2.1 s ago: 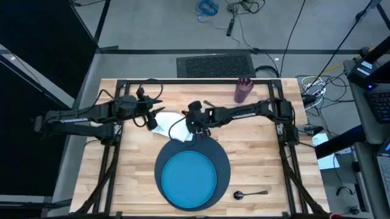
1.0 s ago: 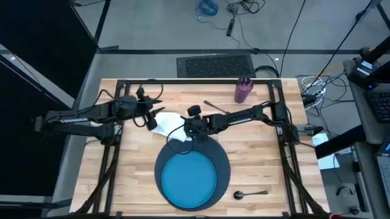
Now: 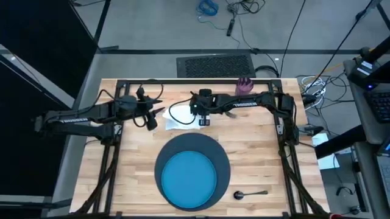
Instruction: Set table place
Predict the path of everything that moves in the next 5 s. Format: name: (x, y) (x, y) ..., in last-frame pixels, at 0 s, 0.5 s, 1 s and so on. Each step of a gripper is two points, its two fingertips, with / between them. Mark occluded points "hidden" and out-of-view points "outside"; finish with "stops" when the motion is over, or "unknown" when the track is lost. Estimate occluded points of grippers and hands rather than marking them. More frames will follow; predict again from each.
left gripper: (163, 101)/(165, 107) (163, 101)/(165, 107) (165, 105)/(166, 112) (167, 113)/(168, 121) (167, 114)/(167, 122) (168, 115)/(168, 123) stops
right gripper: (190, 103)/(191, 105) (189, 101)/(190, 109) (188, 107)/(189, 118) (188, 113)/(188, 125) (189, 114)/(189, 125) (191, 113)/(191, 125) (192, 113)/(192, 125) (193, 114)/(194, 125) stops

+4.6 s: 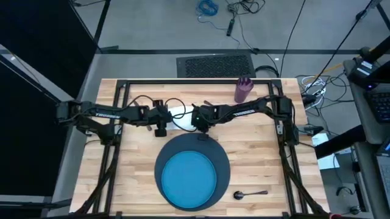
white paper napkin: (183, 117) (183, 117) (184, 118) (184, 118) (184, 118) (185, 118) (186, 118) (187, 117) (190, 115) (191, 112) (191, 111)
left gripper: (171, 116)/(171, 123) (171, 116)/(171, 123) (171, 117)/(171, 122) (171, 117)/(171, 122) (171, 118)/(171, 121) (172, 118)/(172, 121) (173, 117)/(173, 120) (173, 116)/(174, 119) (175, 111)/(176, 113) (177, 105)/(178, 108) (178, 104)/(179, 106)
right gripper: (193, 116)/(194, 126) (193, 116)/(194, 125) (193, 117)/(194, 124) (194, 119)/(194, 123) (194, 119)/(194, 122) (194, 119)/(194, 122) (197, 114)/(197, 116) (200, 107)/(201, 109) (202, 96)/(203, 98) (203, 89)/(204, 92) (204, 88)/(204, 90)

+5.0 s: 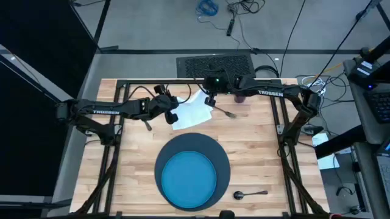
white paper napkin: (191, 111) (189, 111) (183, 111) (182, 111) (182, 111) (184, 113) (186, 115) (188, 116) (191, 120) (194, 124) (197, 128)
left gripper: (178, 104)/(179, 106) (177, 102)/(178, 105) (177, 102)/(178, 105) (177, 102)/(178, 105) (177, 102)/(177, 104) (177, 103)/(178, 105) (178, 104)/(178, 106) (178, 105)/(179, 108) (178, 109)/(179, 112) (178, 113)/(179, 116) (179, 116)/(180, 118)
right gripper: (204, 88)/(204, 90) (202, 89)/(203, 91) (199, 92)/(199, 103) (191, 105)/(190, 117) (190, 110)/(188, 121) (192, 109)/(191, 117) (194, 108)/(193, 113) (197, 106)/(196, 109) (202, 111)/(202, 113) (208, 115)/(208, 117) (212, 117)/(212, 119)

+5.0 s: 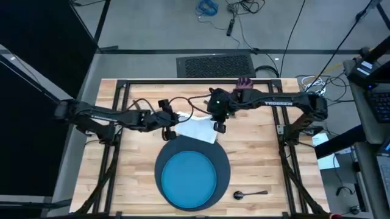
left gripper: (179, 116)/(180, 118) (182, 116)/(182, 119) (181, 118)/(182, 121) (180, 118)/(181, 122) (177, 112)/(178, 119) (171, 108)/(175, 115) (174, 112)/(179, 118) (176, 114)/(181, 120) (177, 115)/(180, 119) (178, 117)/(180, 119) (180, 119)/(181, 121)
right gripper: (212, 117)/(212, 119) (213, 116)/(213, 118) (212, 120)/(212, 122) (212, 121)/(212, 125) (215, 117)/(215, 125) (221, 113)/(220, 122) (230, 111)/(229, 121) (234, 111)/(232, 120) stops

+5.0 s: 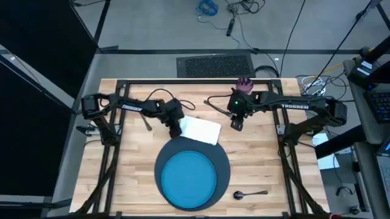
white paper napkin: (198, 130) (186, 128) (166, 139) (154, 151) (149, 163) (149, 172) (150, 176) (150, 179) (149, 180) (147, 181) (144, 182)
left gripper: (180, 119)/(181, 121) (168, 121)/(169, 123) (152, 141)/(153, 144) (146, 159)/(147, 161) (141, 172)/(142, 173) (141, 182)/(143, 183) (142, 184)/(144, 185) (142, 183)/(145, 185) (142, 181)/(145, 183) (140, 177)/(145, 181) (139, 173)/(144, 178)
right gripper: (234, 111)/(232, 120) (234, 111)/(232, 120) (233, 112)/(232, 122) (232, 117)/(232, 127) (233, 127)/(234, 137) (235, 134)/(237, 144) (236, 136)/(238, 146) (236, 136)/(238, 146) (235, 134)/(237, 143) (233, 129)/(234, 139) (231, 125)/(232, 135)

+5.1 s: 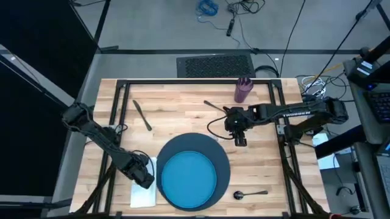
left gripper: (138, 172)/(144, 178) (146, 166)/(152, 173) (160, 145)/(165, 154) (182, 110)/(185, 118) (204, 92)/(205, 99) (216, 98)/(214, 106) (217, 103)/(214, 108) (216, 105)/(214, 108) stops

